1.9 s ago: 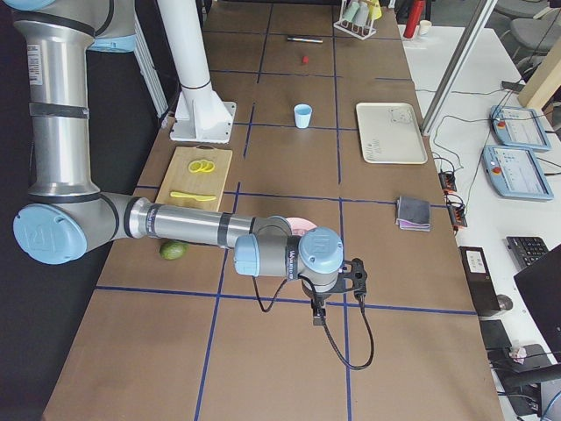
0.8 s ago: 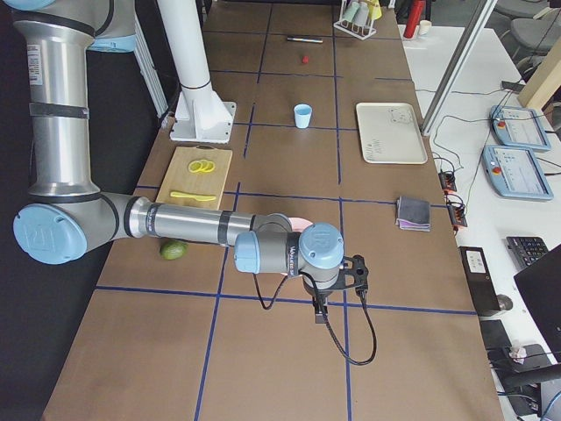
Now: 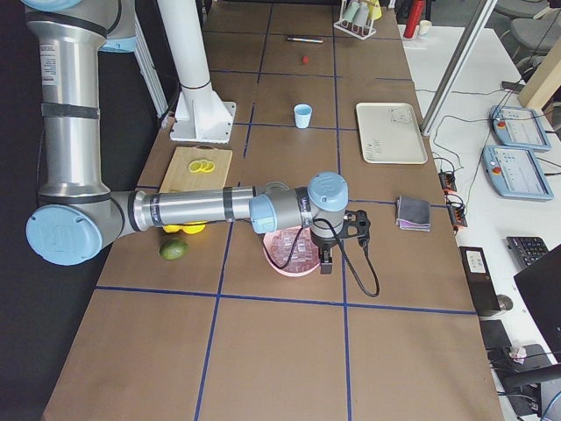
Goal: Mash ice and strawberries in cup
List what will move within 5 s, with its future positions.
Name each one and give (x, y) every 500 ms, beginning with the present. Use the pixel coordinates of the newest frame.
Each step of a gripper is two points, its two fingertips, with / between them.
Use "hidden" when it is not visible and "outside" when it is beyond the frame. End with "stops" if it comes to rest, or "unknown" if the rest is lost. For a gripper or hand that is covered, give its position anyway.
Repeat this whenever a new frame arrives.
robot's right gripper: (323, 241)/(324, 270) (319, 233)/(322, 258) (314, 230)/(317, 251) (309, 230)/(312, 249) (306, 233)/(309, 252) (304, 236)/(308, 253) (303, 237)/(306, 254) (301, 236)/(305, 253) (300, 238)/(304, 253) (301, 241)/(303, 251) (308, 239)/(309, 245)

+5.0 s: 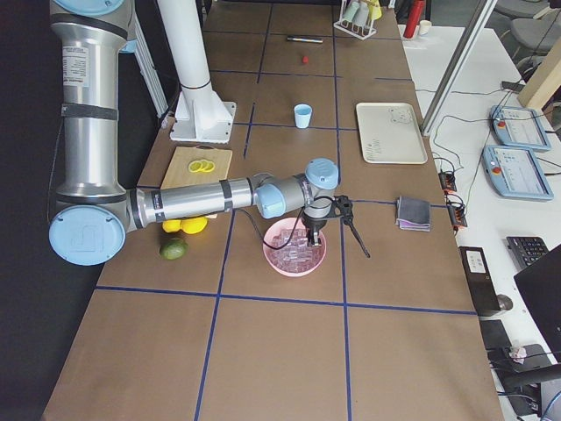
clear ice cube: (314, 244) (325, 193) (327, 151) (312, 126) (302, 110) (302, 109) (302, 108) hidden hidden hidden hidden
robot's right gripper: (308, 239)/(309, 245) (323, 200)/(324, 205) (327, 141)/(327, 146) (306, 113)/(305, 116) (300, 107)/(300, 110) (300, 106)/(299, 109) (302, 104)/(302, 107) (304, 104)/(303, 107) (304, 99)/(303, 109) (304, 97)/(303, 109) (308, 93)/(306, 106)

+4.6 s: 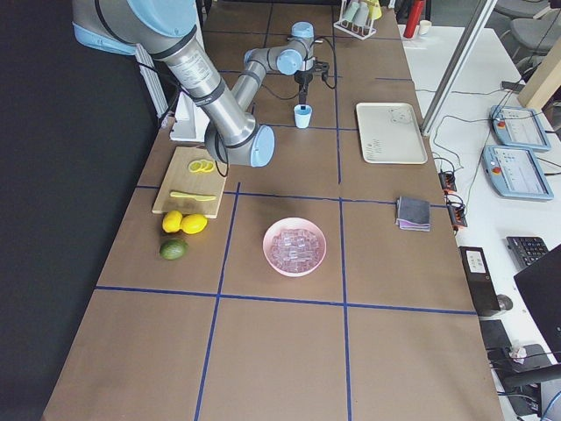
robot's right gripper: (304, 96)/(303, 109) (309, 92)/(308, 105) (315, 101)/(314, 117) (316, 139)/(316, 158) (302, 179)/(302, 201) (297, 198)/(295, 220) (290, 209)/(290, 229) (289, 219)/(290, 236) (289, 225)/(291, 240) (286, 227)/(288, 241) (286, 230)/(288, 244)

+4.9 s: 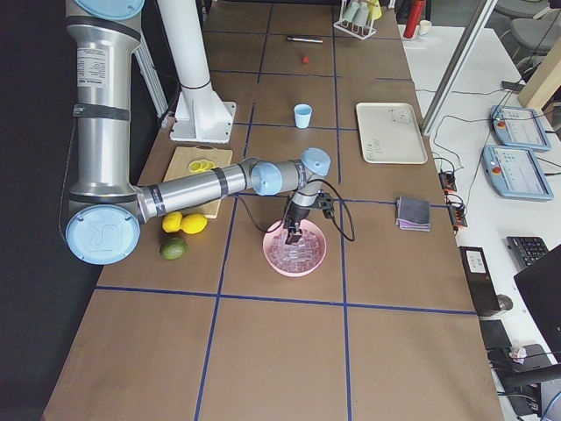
clear ice cube: (291, 244) (291, 244) (291, 244) (291, 241) (292, 225) (299, 190) (316, 142) (314, 126) (309, 113) (306, 105) hidden
robot's right gripper: (285, 229)/(288, 243) (287, 230)/(289, 245) (286, 232)/(288, 246) (287, 236)/(288, 244) (288, 225)/(289, 230) (300, 187)/(301, 192) (318, 138)/(318, 142) (312, 108)/(311, 111) (308, 101)/(307, 104) stops

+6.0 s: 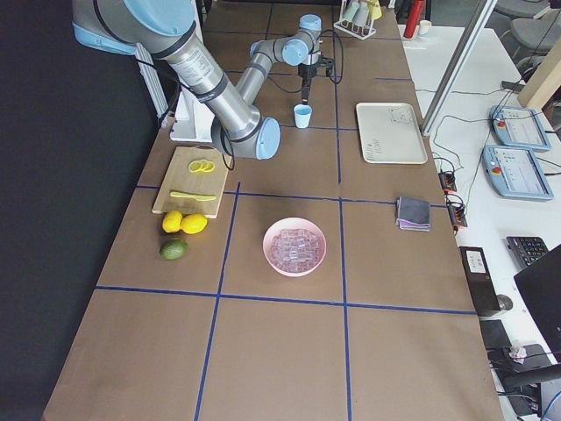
clear ice cube: (295, 261) (295, 261) (295, 261) (295, 261) (295, 261) (295, 261) (295, 261) (295, 261) (295, 261) (295, 256) (296, 242)
robot's right gripper: (307, 92)/(305, 104) (309, 89)/(307, 103) (308, 113)/(306, 131) (301, 164)/(302, 185) (295, 209)/(297, 232) (293, 235)/(294, 259) (289, 243)/(290, 264) (291, 246)/(293, 264) (292, 246)/(294, 263) (291, 250)/(293, 260) (292, 242)/(293, 247)

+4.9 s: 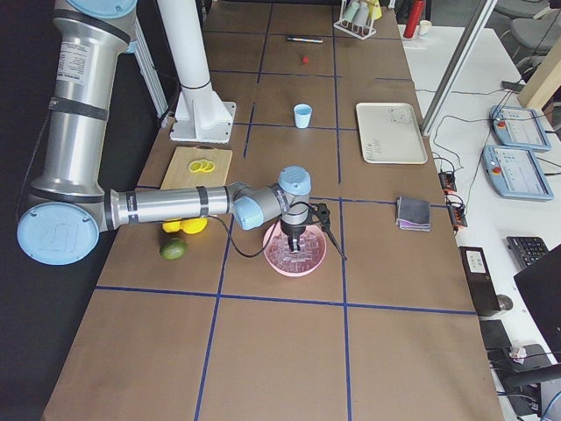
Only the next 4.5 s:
clear ice cube: (295, 251) (302, 216) (311, 160) (313, 126) (309, 117) (305, 108) (303, 106) (302, 107) (302, 108) hidden
robot's right gripper: (292, 246)/(293, 252) (298, 216)/(299, 221) (318, 155)/(319, 160) (311, 112)/(310, 116) (307, 102)/(306, 105) (305, 102)/(304, 105) (303, 104)/(302, 107) (303, 104)/(302, 107) (303, 101)/(301, 109) (304, 98)/(301, 109)

